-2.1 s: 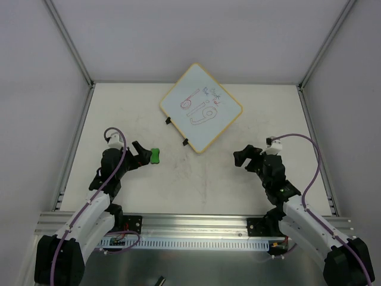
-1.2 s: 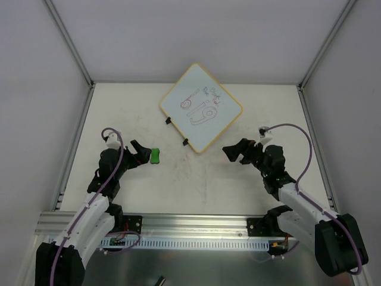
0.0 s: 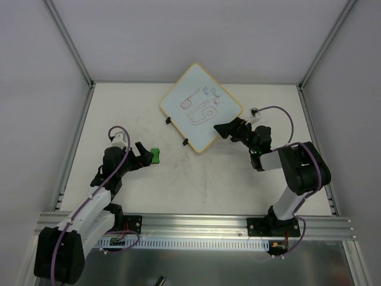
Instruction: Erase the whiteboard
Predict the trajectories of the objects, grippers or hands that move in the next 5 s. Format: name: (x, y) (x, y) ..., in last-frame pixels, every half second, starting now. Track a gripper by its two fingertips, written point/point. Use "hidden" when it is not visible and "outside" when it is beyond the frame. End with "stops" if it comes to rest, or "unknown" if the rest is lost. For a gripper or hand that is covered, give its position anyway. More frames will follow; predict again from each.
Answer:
green eraser: (155, 156) (155, 156) (155, 156) (155, 156) (155, 156) (155, 156) (155, 156) (155, 156) (155, 156) (154, 156) (162, 127)
left gripper: (153, 155)/(143, 166) (153, 155)/(143, 166) (157, 154)/(148, 164) (158, 151)/(148, 160) (163, 151)/(152, 155) (162, 153)/(150, 156) (161, 156)/(149, 157) (162, 157)/(149, 157) (162, 157)/(149, 157) (160, 157)/(150, 157) (166, 128)/(158, 130)
right gripper: (214, 126)/(230, 139) (214, 125)/(230, 138) (216, 122)/(230, 135) (219, 120)/(231, 133) (219, 121)/(229, 132) stops

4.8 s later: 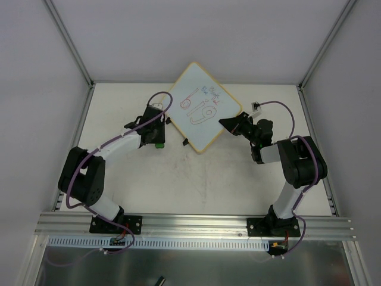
green eraser: (160, 141) (167, 107) (174, 83) (178, 74) (180, 73) (185, 75) (192, 77) (205, 83) (212, 86) (200, 84) (186, 84)
left gripper: (164, 142)/(155, 142) (169, 108)/(162, 111) (177, 83)/(170, 87) (181, 73)/(174, 78) (183, 73)/(176, 78) (188, 75)/(180, 79) (194, 77)/(186, 82) (208, 83)/(200, 89) (214, 87)/(206, 93) (202, 84)/(195, 90) (188, 84)/(181, 89)

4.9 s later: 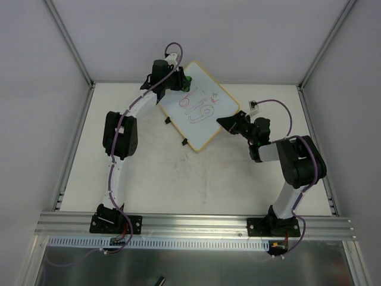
green eraser: (186, 84) (183, 85) (184, 87) (203, 90) (213, 94) (214, 95) (199, 93) (181, 94) (172, 98) (174, 97) (186, 94)
left gripper: (189, 84)/(182, 89) (186, 85)/(179, 90) (187, 87)/(179, 92) (206, 91)/(198, 97) (215, 96)/(206, 102) (216, 98)/(208, 103) (201, 94)/(194, 100) (184, 94)/(177, 100) (174, 97)/(167, 102) (176, 97)/(169, 102) (188, 94)/(181, 99)

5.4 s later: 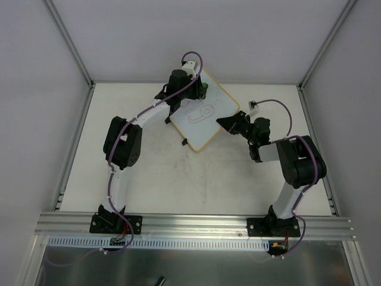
green eraser: (203, 91) (214, 94) (218, 96) (221, 101) (222, 107) (219, 106) (202, 100) (186, 97) (177, 101) (175, 104) (186, 104)
left gripper: (205, 92)/(198, 97) (215, 96)/(207, 102) (220, 98)/(211, 104) (222, 104)/(213, 110) (223, 110)/(213, 116) (219, 108)/(211, 114) (203, 101)/(196, 107) (189, 97)/(182, 102) (179, 100)/(173, 106) (178, 103)/(171, 109) (189, 105)/(181, 111)

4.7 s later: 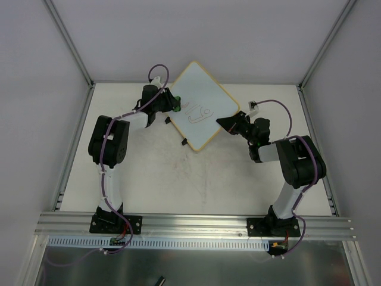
green eraser: (176, 104) (192, 105) (207, 110) (212, 115) (205, 114) (190, 113) (180, 114) (181, 114) (187, 114) (203, 120) (209, 123)
left gripper: (179, 104)/(172, 109) (195, 106)/(187, 112) (209, 113)/(200, 119) (214, 118)/(205, 124) (207, 115)/(199, 121) (192, 112)/(186, 118) (182, 112)/(175, 118) (183, 113)/(177, 119) (190, 114)/(183, 121) (205, 121)/(197, 128) (211, 124)/(202, 131)

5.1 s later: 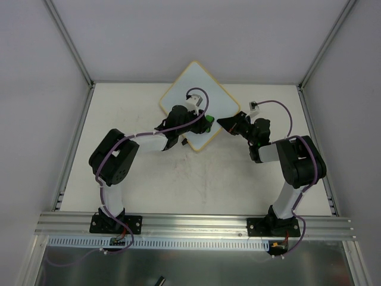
green eraser: (209, 123) (199, 122) (183, 119) (181, 122) (173, 121) (163, 139) (160, 151) (161, 154) stops
left gripper: (211, 125)/(202, 131) (201, 122)/(194, 129) (186, 118)/(179, 124) (184, 120)/(177, 126) (176, 120)/(169, 126) (166, 138)/(158, 142) (161, 149)/(151, 152) (160, 152)/(149, 156) (160, 153)/(149, 156) (159, 152)/(148, 156) (160, 147)/(148, 154)
right gripper: (217, 120)/(226, 129) (217, 120)/(226, 129) (216, 120)/(226, 129) (216, 120)/(226, 129) (216, 120)/(226, 129) (216, 120)/(226, 129) (216, 120)/(226, 129) (214, 121)/(226, 131) (211, 122)/(225, 133) (213, 125)/(228, 137) (221, 127)/(236, 141)

